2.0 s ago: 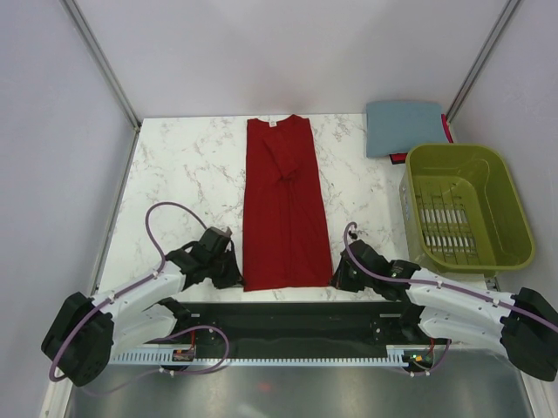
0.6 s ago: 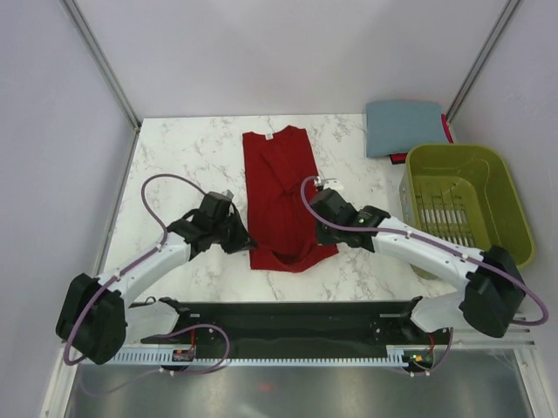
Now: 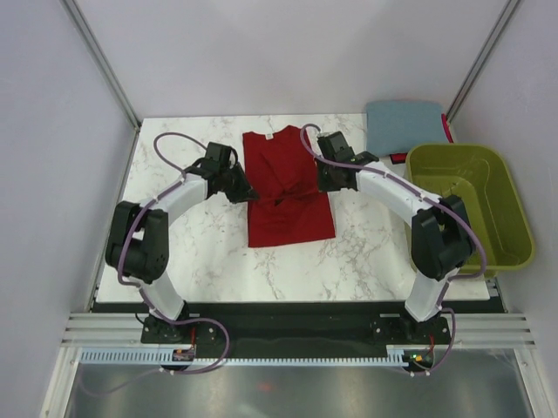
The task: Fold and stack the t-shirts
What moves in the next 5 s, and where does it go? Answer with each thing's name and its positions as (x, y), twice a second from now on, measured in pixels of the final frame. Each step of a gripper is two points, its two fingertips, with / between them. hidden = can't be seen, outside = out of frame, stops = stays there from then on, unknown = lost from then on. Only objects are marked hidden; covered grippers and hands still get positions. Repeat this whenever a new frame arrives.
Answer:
dark red t-shirt: (285, 188) (284, 185) (283, 182) (283, 182) (283, 182) (283, 182) (283, 182) (283, 182) (285, 186) (292, 205) (296, 215)
robot's left gripper: (257, 197)/(257, 197) (251, 189)/(251, 189) (247, 187)/(247, 187) (246, 186)/(246, 186) (235, 184)/(239, 182) (259, 193)/(264, 191) (244, 192)/(252, 190) (239, 233)/(248, 231) (249, 239)/(249, 239) (251, 264)/(259, 262) (252, 224)/(264, 222)
robot's right gripper: (321, 189)/(321, 189) (316, 182)/(316, 182) (317, 178)/(317, 178) (317, 177)/(317, 177) (314, 172)/(319, 172) (320, 190)/(323, 190) (321, 195)/(331, 195) (325, 224)/(334, 224) (330, 235)/(330, 235) (340, 270)/(341, 270) (336, 224)/(345, 225)

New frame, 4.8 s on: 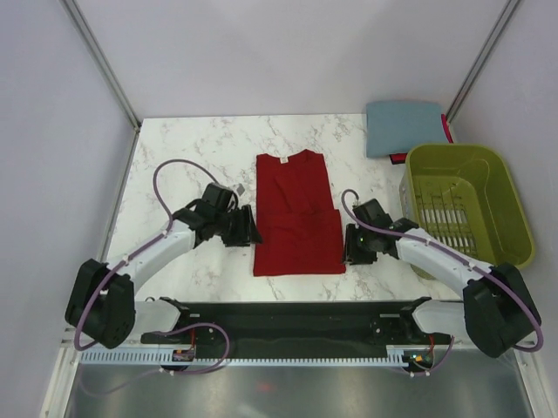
robot's left gripper: (250, 243)/(261, 241) (257, 215)/(268, 214) (263, 219)/(263, 219) (262, 212)/(262, 212) (259, 209)/(264, 208) (258, 217)/(264, 217) (262, 216)/(262, 216) (261, 210)/(261, 210) (255, 206)/(255, 206) (255, 211)/(255, 211) (246, 203)/(250, 203)
robot's right gripper: (341, 261)/(348, 262) (335, 220)/(346, 220) (332, 218)/(337, 218) (334, 214)/(334, 214) (332, 211)/(335, 210) (332, 212)/(335, 211) (331, 208)/(337, 208) (335, 206)/(335, 206) (337, 199)/(337, 199) (334, 199)/(334, 199) (333, 198)/(339, 197)

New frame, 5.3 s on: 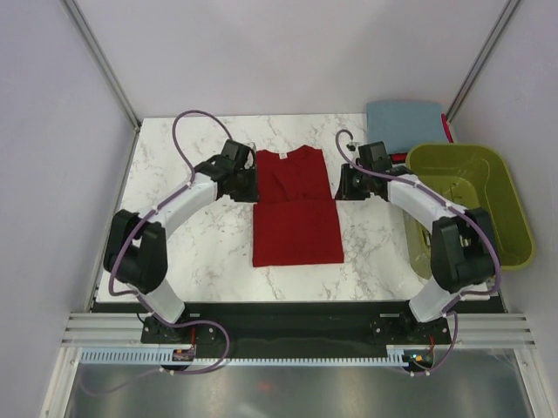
dark red t-shirt: (295, 209) (295, 212) (295, 212) (295, 212) (295, 212) (295, 212) (295, 215) (295, 214) (294, 208) (294, 190) (284, 179)
robot's left gripper: (254, 201)/(259, 200) (263, 261)/(267, 261) (256, 252)/(268, 253) (244, 275)/(258, 269) (252, 273)/(261, 268) (256, 271)/(256, 271) (257, 269)/(257, 269) (263, 265)/(263, 265) (250, 220)/(250, 220) (257, 161)/(257, 161) (245, 149)/(245, 149)
robot's right gripper: (336, 198)/(341, 198) (339, 251)/(342, 252) (341, 249)/(348, 251) (339, 256)/(347, 263) (339, 259)/(346, 266) (343, 264)/(343, 264) (347, 260)/(347, 260) (353, 247)/(353, 247) (339, 201)/(339, 201) (329, 152)/(329, 152) (310, 142)/(310, 142)

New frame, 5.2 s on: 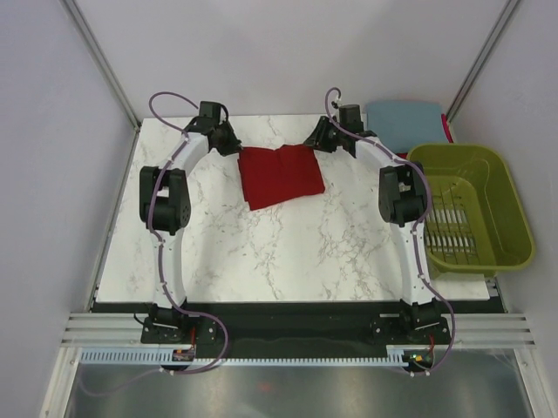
dark red t-shirt: (280, 176) (266, 169) (262, 169) (260, 170) (260, 170) (260, 170) (263, 172) (265, 193) stops
robot's left gripper: (242, 149)/(242, 149) (226, 151)/(226, 151) (223, 151)/(223, 151) (214, 156)/(220, 151) (225, 184)/(234, 180) (228, 201)/(238, 197) (231, 196)/(231, 196) (225, 219)/(227, 219) (222, 186)/(227, 184) (230, 186)/(233, 185) (225, 173)/(230, 171)
robot's right gripper: (305, 144)/(312, 146) (307, 164)/(317, 166) (296, 176)/(304, 177) (299, 179)/(307, 181) (293, 173)/(301, 174) (293, 181)/(302, 182) (299, 191)/(299, 191) (303, 217)/(304, 217) (300, 207)/(300, 207) (270, 215)/(270, 215) (265, 202)/(265, 202)

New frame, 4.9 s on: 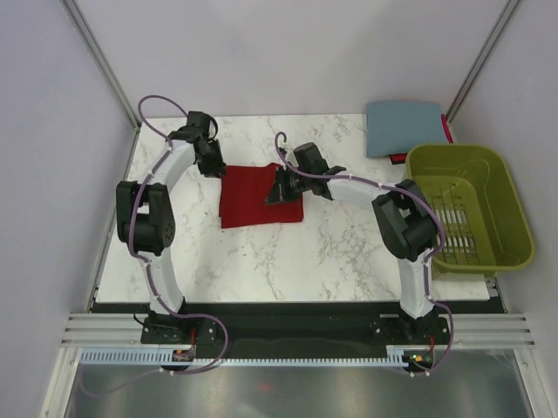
dark red t-shirt: (262, 196) (262, 196) (261, 197) (260, 197) (260, 197) (262, 201) (267, 207) stops
robot's left gripper: (222, 176)/(226, 175) (246, 218)/(249, 217) (249, 200)/(253, 199) (259, 216)/(263, 215) (245, 206)/(250, 205) (244, 219)/(249, 218) (242, 218)/(250, 216) (230, 184)/(239, 182) (230, 186)/(239, 185) (230, 181)/(239, 181) (235, 179)/(235, 179)
robot's right gripper: (266, 203)/(266, 203) (268, 216)/(268, 216) (282, 207)/(283, 207) (295, 213)/(301, 213) (299, 215)/(309, 215) (302, 222)/(302, 222) (313, 244)/(318, 244) (306, 183)/(316, 182) (301, 182)/(311, 180) (300, 181)/(307, 179) (303, 182)/(303, 182)

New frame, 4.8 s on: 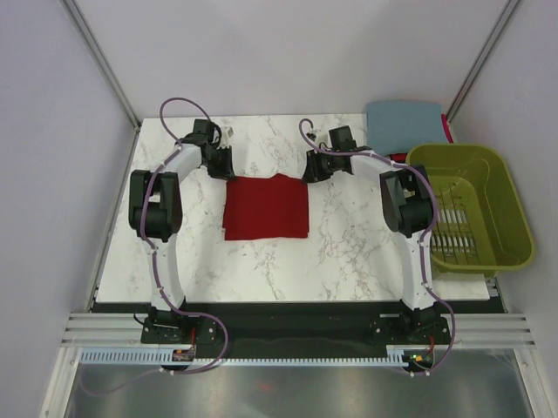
dark red t-shirt: (267, 207) (264, 204) (252, 196) (250, 195) (250, 195) (249, 192) (246, 188) (246, 186) (246, 186) (245, 186) (256, 181)
robot's left gripper: (234, 180)/(235, 180) (230, 169)/(230, 169) (211, 177)/(211, 177) (202, 178)/(208, 176) (206, 185)/(212, 183) (209, 181)/(215, 179) (207, 168)/(213, 166) (210, 184)/(216, 182) (210, 183)/(217, 181) (211, 183)/(217, 181) (225, 177)/(232, 176)
robot's right gripper: (303, 182)/(305, 181) (299, 174)/(299, 174) (284, 164)/(284, 164) (284, 167)/(296, 167) (273, 182)/(286, 180) (274, 187)/(288, 184) (277, 178)/(294, 175) (277, 163)/(292, 161) (270, 171)/(282, 168) (276, 174)/(276, 173) (280, 166)/(280, 166)

